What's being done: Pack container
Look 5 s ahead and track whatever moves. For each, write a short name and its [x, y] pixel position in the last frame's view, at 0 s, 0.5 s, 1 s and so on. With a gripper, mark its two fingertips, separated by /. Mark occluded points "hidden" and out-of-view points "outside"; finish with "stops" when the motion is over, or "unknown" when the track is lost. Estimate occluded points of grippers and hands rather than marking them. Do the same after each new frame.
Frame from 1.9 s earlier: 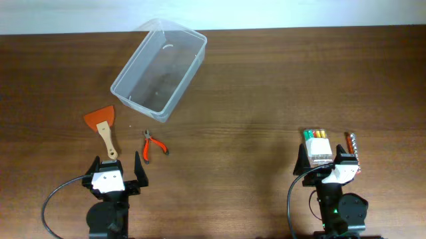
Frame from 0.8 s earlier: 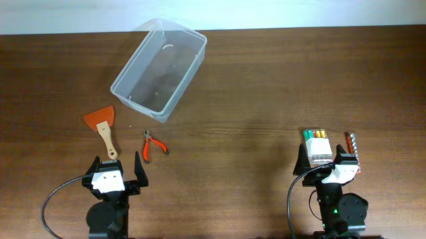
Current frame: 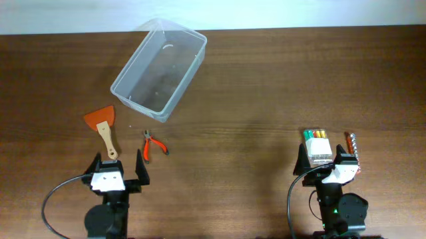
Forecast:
clear plastic bin: [160, 70] [160, 70] [160, 70] [160, 70] [160, 70] [160, 70] [160, 70] [160, 70] [161, 70] [162, 68] [178, 71]
robot's left gripper: [101, 153]/[138, 150] [112, 137]/[149, 142] [94, 57]/[136, 56] [118, 60]/[151, 57] [123, 99]/[151, 81] [128, 109]/[152, 88] [135, 120]/[159, 101] [137, 118]/[160, 98] [139, 115]/[161, 95] [142, 109]/[153, 99] [146, 105]/[147, 103]
robot's right gripper: [303, 145]/[337, 146] [303, 145]/[336, 146] [303, 145]/[336, 146] [303, 145]/[336, 146] [303, 145]/[336, 146] [303, 145]/[336, 146] [303, 145]/[336, 146] [312, 138]/[347, 140] [311, 88]/[350, 88] [295, 59]/[330, 58] [291, 70]/[324, 70]

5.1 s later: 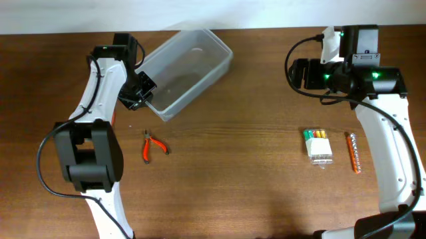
clear plastic bin: [182, 72] [193, 74] [199, 54] [218, 75] [222, 79] [221, 86] [222, 100] [223, 103] [224, 107] stops
robot's left gripper: [148, 105]/[149, 103] [155, 97]/[156, 96] [150, 75]/[151, 75] [173, 87]/[174, 87] [166, 81]/[168, 81] [169, 89]/[171, 89] [172, 103]/[173, 103] [173, 109]/[175, 109] [173, 112]/[175, 112] [164, 114]/[183, 113] [140, 81]/[161, 76]
robot's right gripper: [290, 71]/[324, 71] [290, 72]/[324, 72] [294, 72]/[327, 72] [300, 82]/[331, 81] [312, 88]/[317, 87] [290, 90]/[311, 87] [288, 91]/[312, 88] [287, 93]/[313, 90] [287, 95]/[314, 92] [283, 98]/[316, 94] [283, 98]/[317, 94]

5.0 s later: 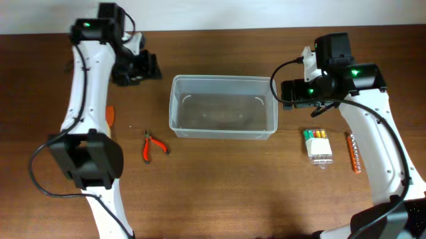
clear pack of colourful small tools: [318, 147] [318, 147] [318, 147] [318, 147] [318, 147] [318, 147] [317, 147] [315, 147] [316, 145] [319, 101] [285, 86]
robot's left gripper: [140, 81]/[161, 76] [121, 66]/[144, 60] [114, 67]/[147, 60] stops
robot's right gripper: [283, 98]/[317, 94] [292, 130]/[325, 126] [313, 136]/[346, 137] [303, 148]/[333, 148] [304, 149]/[334, 149] [301, 152]/[331, 152] [302, 155]/[327, 155] [307, 155]/[322, 156] [308, 152]/[323, 153] [321, 104]/[338, 105] [270, 94]/[288, 92]

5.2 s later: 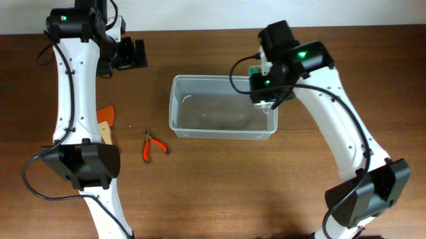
clear pack of colourful small tools: [262, 88] [252, 99] [251, 104] [252, 110] [251, 114] stops
robot's right gripper: [253, 96]/[271, 94] [240, 105]/[256, 104] [240, 105]/[256, 104] [243, 118]/[259, 118] [239, 117]/[261, 117] [249, 105]/[273, 105] [322, 64]/[355, 70] [355, 78]/[394, 85] [365, 133]/[404, 147] [368, 140]/[403, 152] [346, 148]/[377, 155]

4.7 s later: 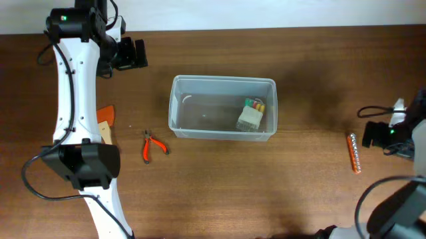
orange bit holder strip: [353, 153] [353, 153] [353, 153] [354, 153] [354, 151] [353, 149] [330, 129] [300, 105] [278, 98] [261, 103] [260, 106]
robot's right gripper: [363, 144]/[397, 153] [341, 147]/[372, 151] [335, 158]/[365, 161] [342, 157]/[359, 159] [347, 157]/[354, 158] [351, 156]/[352, 157] [363, 127]/[365, 127] [313, 96]/[315, 96] [261, 99]/[263, 99] [255, 107]/[256, 107] [251, 110]/[258, 109]

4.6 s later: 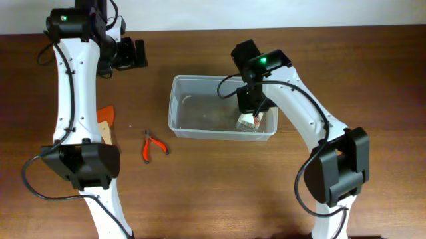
orange bit holder strip: [258, 104] [261, 106] [264, 109] stops
robot's left gripper: [114, 70]/[147, 63] [114, 70]/[147, 63] [114, 70]/[147, 63] [114, 70]/[147, 63] [114, 69]/[147, 63] [114, 68]/[147, 62] [105, 69]/[145, 67] [122, 116]/[157, 115] [128, 146]/[159, 142] [137, 153]/[155, 152] [143, 149]/[152, 148]
robot's right gripper: [254, 109]/[256, 109] [250, 111]/[259, 109] [250, 92]/[270, 89] [361, 45]/[403, 57] [373, 47]/[415, 61] stops

